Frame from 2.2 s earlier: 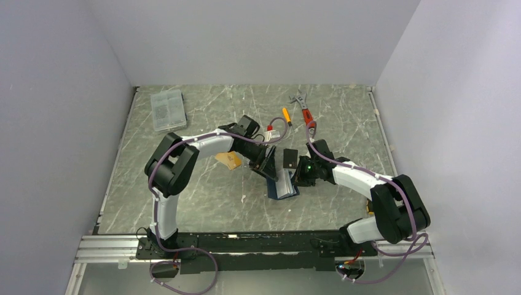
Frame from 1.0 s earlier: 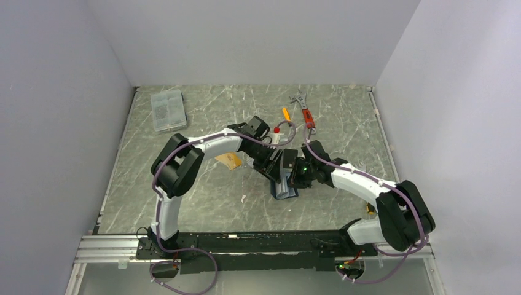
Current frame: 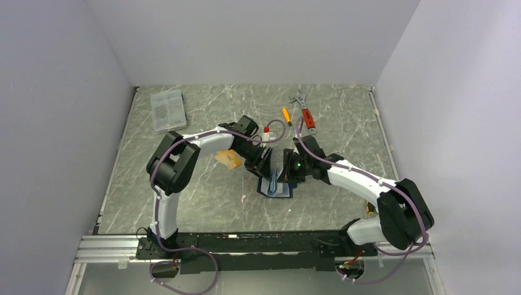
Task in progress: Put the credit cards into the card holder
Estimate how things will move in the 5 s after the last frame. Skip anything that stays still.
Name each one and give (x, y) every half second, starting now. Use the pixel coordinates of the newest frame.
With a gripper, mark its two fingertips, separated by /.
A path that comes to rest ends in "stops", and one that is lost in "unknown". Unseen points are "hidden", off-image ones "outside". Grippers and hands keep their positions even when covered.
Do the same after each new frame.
robot's left gripper: (265, 179)/(271, 180) (264, 179)/(269, 180) (260, 177)/(265, 179) (264, 173)/(269, 175) (264, 176)/(269, 178) (265, 178)/(270, 180) (275, 179)/(279, 180) (278, 171)/(280, 171) (234, 165)/(237, 165) (228, 163)/(232, 164) (223, 162)/(227, 161)
robot's right gripper: (278, 180)/(279, 180) (280, 181)/(280, 181) (291, 178)/(291, 178) (293, 180)/(293, 181) (295, 186)/(295, 186) (294, 186)/(295, 186) (295, 186)/(295, 186) (297, 179)/(298, 180) (264, 165)/(265, 164) (259, 180)/(260, 180) (259, 185)/(260, 185)

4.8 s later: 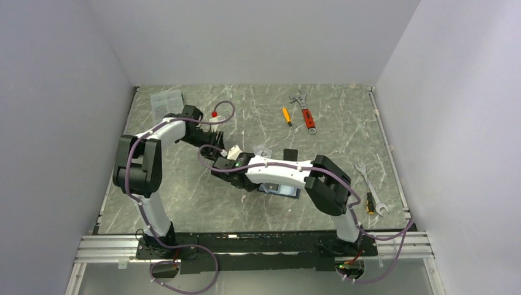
blue card holder: (279, 185) (281, 185) (284, 183) (290, 180) (291, 179) stops
robot's left gripper: (225, 162)/(229, 162) (223, 161)/(227, 161) (222, 161)/(226, 160) (222, 161)/(226, 160) (223, 160)/(227, 160) (236, 158)/(240, 159) (260, 165)/(266, 167) (269, 168)/(275, 169) (275, 170)/(279, 171) stops
robot's right gripper: (261, 181)/(261, 181) (259, 189)/(260, 189) (264, 188)/(265, 187) (273, 179)/(274, 179) (289, 176)/(290, 176) (307, 177)/(307, 177) (296, 175)/(297, 175) (302, 174)/(303, 174) (304, 167)/(305, 168) (304, 170)/(305, 170) (303, 172)/(303, 172)

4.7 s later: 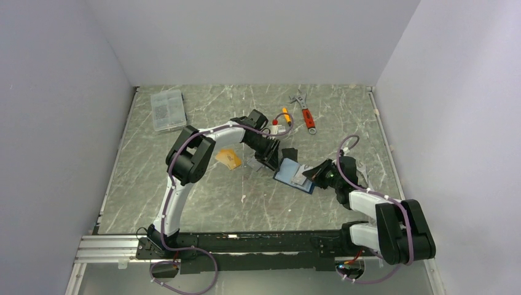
silver credit card: (300, 174) (300, 174) (298, 174) (295, 174) (297, 176) (298, 177) (293, 178) (291, 180) stops
robot's right gripper: (304, 172)/(304, 173) (303, 172)/(303, 172) (299, 173)/(299, 173) (297, 173)/(297, 173) (297, 172)/(299, 175) (292, 165)/(304, 175) (279, 164)/(295, 173) (277, 173)/(295, 181) (282, 168)/(300, 177) (294, 176)/(299, 179) (301, 181)/(302, 182)

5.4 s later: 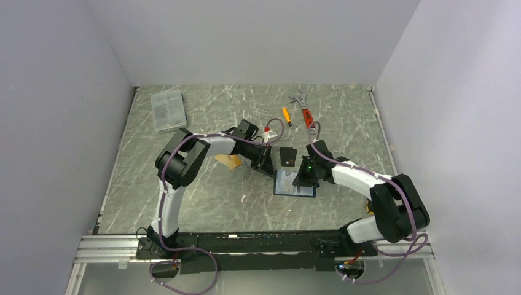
blue card holder: (295, 183) (293, 184) (293, 184) (291, 184) (290, 184) (290, 184) (284, 183) (279, 182) (270, 181) stops
silver credit card: (291, 183) (285, 183) (283, 183) (280, 183) (279, 183) (279, 183) (274, 184) (270, 184) (262, 184) stops
robot's left gripper: (275, 177)/(276, 177) (274, 178)/(274, 178) (272, 179)/(272, 179) (272, 180)/(272, 180) (270, 181)/(270, 181) (269, 179)/(271, 179) (270, 183)/(271, 183) (272, 182)/(272, 182) (275, 180)/(275, 180) (265, 169)/(265, 169) (253, 185)/(253, 185)
robot's right gripper: (294, 183)/(295, 183) (293, 178)/(294, 179) (294, 178)/(295, 178) (287, 177)/(288, 177) (294, 165)/(314, 173) (300, 183)/(316, 189) (302, 184)/(306, 186) (294, 178)/(299, 179) (279, 174)/(284, 176) (275, 173)/(290, 175) (282, 178)/(299, 179)

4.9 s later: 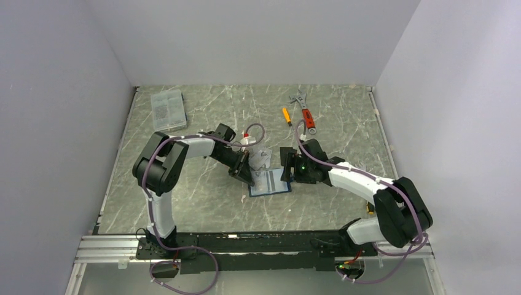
robot's left gripper: (254, 184)/(254, 184) (251, 188)/(251, 188) (257, 189)/(257, 189) (260, 189)/(260, 189) (246, 174)/(246, 174) (243, 172)/(243, 172) (251, 177)/(251, 177) (250, 176)/(250, 176) (258, 176)/(258, 176) (253, 184)/(253, 184) (252, 186)/(252, 186)
robot's right gripper: (282, 178)/(299, 180) (285, 176)/(291, 177) (293, 172)/(295, 173) (274, 172)/(276, 172) (261, 186)/(270, 185) (248, 179)/(267, 172) (270, 186)/(286, 184) (268, 188)/(285, 185) (266, 184)/(274, 183) (268, 182)/(273, 184) (265, 185)/(268, 188)

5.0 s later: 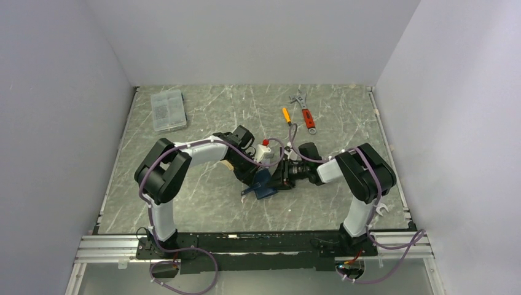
robot's left gripper: (252, 186)/(252, 186) (239, 139)/(239, 139) (217, 136)/(218, 137) (208, 141)/(209, 141) (195, 123)/(207, 134) (181, 138)/(194, 146) (170, 159)/(186, 169) (129, 151)/(146, 171) (193, 146)/(196, 168) (255, 174)/(244, 189) (264, 182)/(257, 187)
robot's right gripper: (265, 186)/(267, 188) (283, 169)/(284, 169) (282, 173)/(283, 173) (266, 195)/(277, 185) (251, 186)/(273, 174) (276, 166)/(297, 164) (275, 171)/(295, 170) (281, 166)/(300, 166) (281, 163)/(297, 164) (281, 173)/(294, 174) (283, 178)/(293, 178)

